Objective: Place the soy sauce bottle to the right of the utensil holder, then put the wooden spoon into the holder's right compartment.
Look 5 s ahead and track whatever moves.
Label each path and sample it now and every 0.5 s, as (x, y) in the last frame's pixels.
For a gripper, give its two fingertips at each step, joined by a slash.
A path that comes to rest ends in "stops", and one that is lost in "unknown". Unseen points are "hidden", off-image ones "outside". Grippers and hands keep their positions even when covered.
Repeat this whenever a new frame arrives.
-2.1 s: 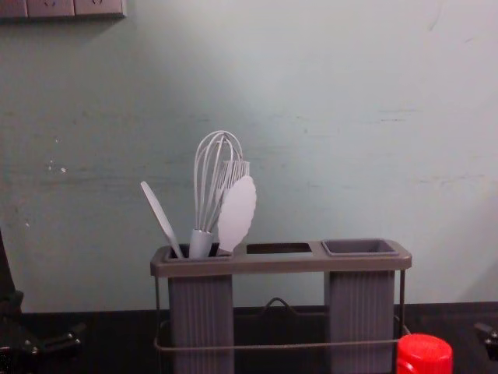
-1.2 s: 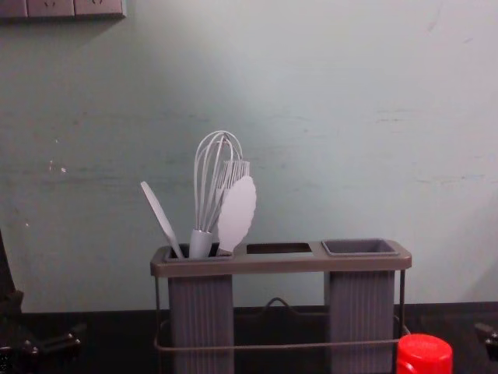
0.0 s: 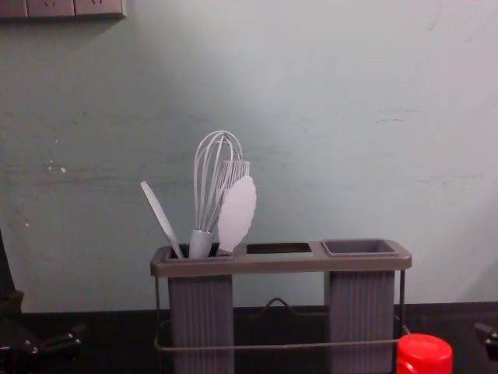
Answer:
robot's right gripper: (483, 334)/outside (483, 334)/outside (483, 334)/outside (483, 334)/outside (484, 334)/outside (493, 344)/outside outside outside outside outside/(456, 332) outside/(418, 330)

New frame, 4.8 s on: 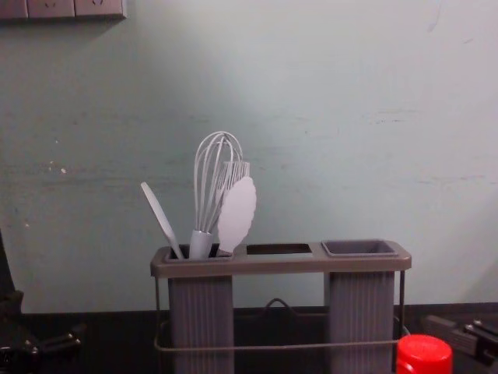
soy sauce bottle with red cap: (425, 357) (425, 357) (426, 356) (434, 352) (465, 338) (487, 326) (470, 318) (455, 313) (444, 313) (438, 318) (438, 321)
robot's right gripper: outside/(426, 331) outside/(416, 332) (373, 372)/(411, 337) (388, 348)/(410, 328) (446, 291)/(467, 275) (474, 255)/(496, 244) (455, 244)/(476, 235) (432, 242)/(452, 235) (420, 238)/(440, 231) (420, 245)/(440, 239) (416, 244)/(454, 234)

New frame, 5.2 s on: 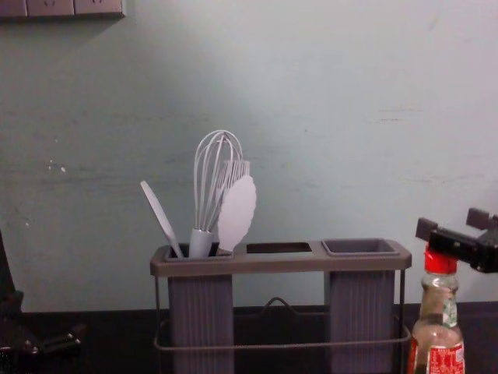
robot's right gripper: (421, 228)/(469, 216) (430, 208)/(484, 193) (427, 208)/(485, 189) (394, 240)/(457, 215) (329, 317)/(397, 281) (293, 355)/(364, 317) (294, 354)/(365, 315) (288, 359)/(360, 320) outside/(335, 372) outside outside

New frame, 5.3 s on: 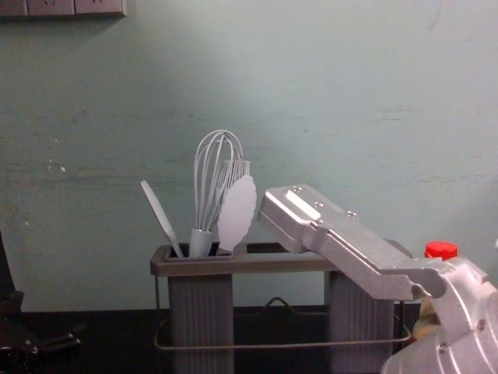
wooden spoon: hidden hidden hidden hidden hidden hidden (350, 347) (381, 291) (406, 238) (410, 230) (409, 229)
robot's right gripper: outside outside outside outside outside outside outside/(383, 340) (335, 276)/(399, 236) (337, 204)/(409, 158) (341, 196)/(414, 150) (340, 195)/(413, 149)

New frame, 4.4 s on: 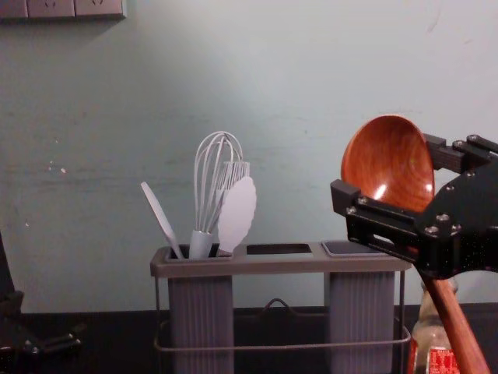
wooden spoon: (410, 230) (410, 229) (411, 216) (400, 161) (368, 95) (353, 80) (348, 91) (346, 116) (350, 147) (353, 171) (355, 187)
robot's right gripper: (341, 196)/(414, 150) (340, 195)/(414, 150) (340, 194)/(413, 148) (339, 107)/(408, 68) (312, 41)/(374, 12) (308, 33)/(364, 13) (311, 48)/(366, 32) (311, 68)/(366, 55) (316, 99)/(372, 87) (319, 124)/(375, 110) (320, 139)/(375, 125)

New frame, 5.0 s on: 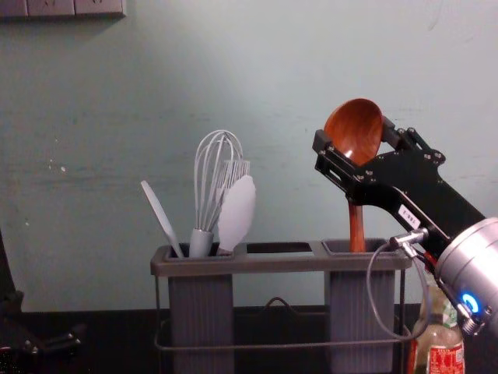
wooden spoon: (355, 187) (359, 201) (365, 211) (372, 222) (377, 234) (383, 246) (387, 253) stops
robot's right gripper: (320, 139)/(375, 125) (326, 153)/(382, 139) (330, 164)/(387, 150) (328, 156)/(396, 140) (360, 85)/(436, 68) (420, 16)/outside (478, 37)/outside outside outside outside outside

